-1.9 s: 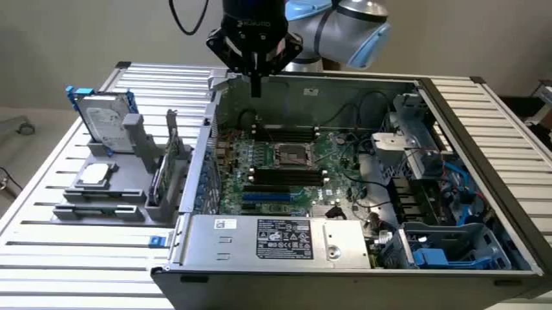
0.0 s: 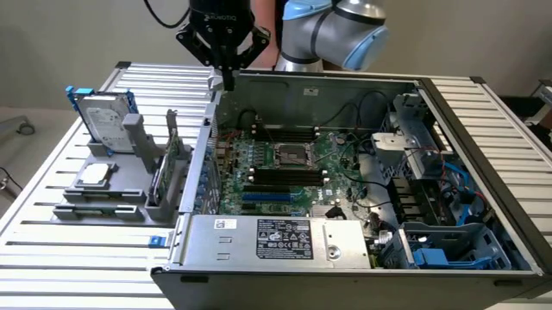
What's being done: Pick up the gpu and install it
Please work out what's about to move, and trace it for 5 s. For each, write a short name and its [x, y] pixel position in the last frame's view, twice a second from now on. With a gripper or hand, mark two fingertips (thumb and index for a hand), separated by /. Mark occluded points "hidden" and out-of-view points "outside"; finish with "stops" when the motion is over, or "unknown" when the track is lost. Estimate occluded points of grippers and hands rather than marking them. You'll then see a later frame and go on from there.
gripper: [231, 87]/[230, 87] [216, 87]/[216, 87] [202, 87]/[201, 87] [187, 89]/[187, 89] [174, 92]/[173, 92] [160, 97]/[160, 97] [153, 106]/[152, 106] [151, 111]/[150, 111] stops

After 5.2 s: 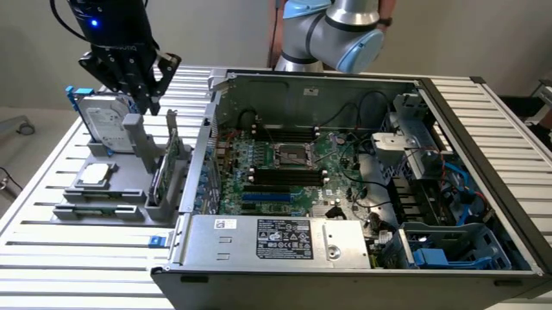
hand on the right: outside [380, 46]/[382, 51] outside outside outside outside outside [377, 56]/[380, 62] [375, 58]/[377, 64] [373, 60]/[375, 65] [371, 62]/[372, 67]
gripper: [153, 112]/[148, 111] [159, 113]/[142, 112] [160, 118]/[143, 117] [161, 123]/[145, 122] [162, 129]/[145, 128] [162, 135]/[146, 134] [163, 140]/[146, 140] [163, 146]/[147, 145] [164, 150]/[148, 149] [166, 154]/[150, 153] [167, 157]/[151, 157]

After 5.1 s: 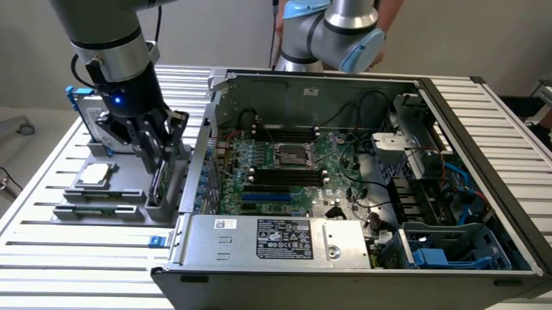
hand on the right: [371, 62]/[372, 67] outside outside outside outside outside outside outside outside [383, 46]/[387, 53] [392, 47]/[395, 55]
gripper: [167, 158]/[151, 157] [169, 160]/[153, 160] [170, 160]/[155, 160] [168, 163]/[153, 163] [168, 166]/[153, 165] [168, 166]/[153, 165] [169, 166]/[155, 166] stops

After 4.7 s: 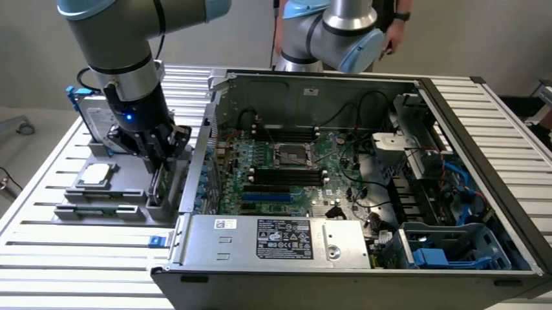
graphics card: [164, 168] [164, 168] [163, 166] [162, 163] [161, 159] [160, 150] [158, 141] [157, 131] [156, 121] [157, 111] [161, 102]
hand on the right: [383, 46]/[387, 53] [399, 47]/[401, 56] [394, 45]/[395, 53] [386, 43]/[388, 50] [383, 44]/[384, 51] [384, 43]/[386, 50] stops
gripper: [168, 167]/[158, 167] [168, 167]/[158, 167] [167, 166]/[158, 166] [166, 160]/[157, 160] [164, 154]/[155, 153] [162, 145]/[152, 145] [160, 136]/[150, 135] [160, 126]/[149, 125] [160, 116]/[149, 116] [159, 106]/[148, 106] [162, 97]/[150, 96]

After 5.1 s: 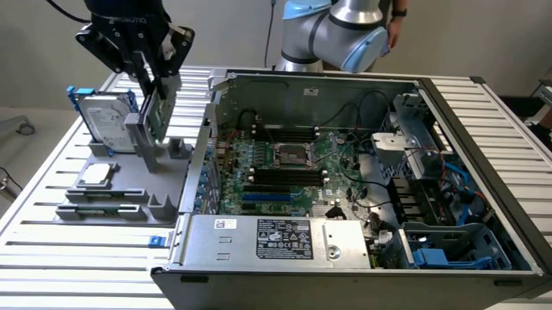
graphics card: [161, 100] [170, 94] [179, 89] [189, 85] [204, 87] [220, 89] [236, 91] [254, 92] [273, 94] [290, 94] [306, 95]
gripper: [163, 95]/[151, 94] [172, 86]/[160, 86] [182, 78]/[169, 78] [195, 76]/[182, 75] [211, 76]/[198, 75] [227, 77]/[214, 76] [245, 78]/[232, 78] [262, 79]/[249, 79] [279, 80]/[266, 80] [296, 81]/[283, 80] [313, 83]/[300, 83]

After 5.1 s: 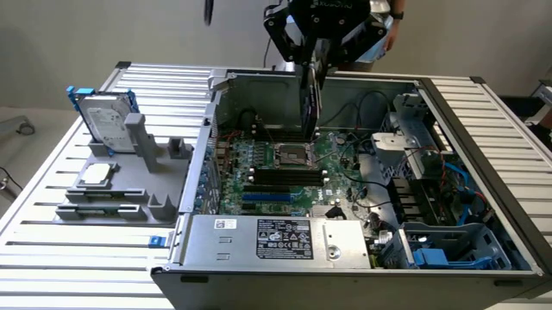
graphics card: [310, 96] [311, 100] [311, 105] [310, 108] [310, 111] [310, 114] [312, 115] [313, 115] stops
gripper: [315, 84]/[303, 84] [317, 91]/[305, 90] [315, 96]/[303, 96] [313, 99]/[302, 100] [312, 101]/[301, 103] [312, 103]/[301, 105] [312, 104]/[302, 106] [314, 104]/[304, 107] [315, 104]/[306, 108] stops

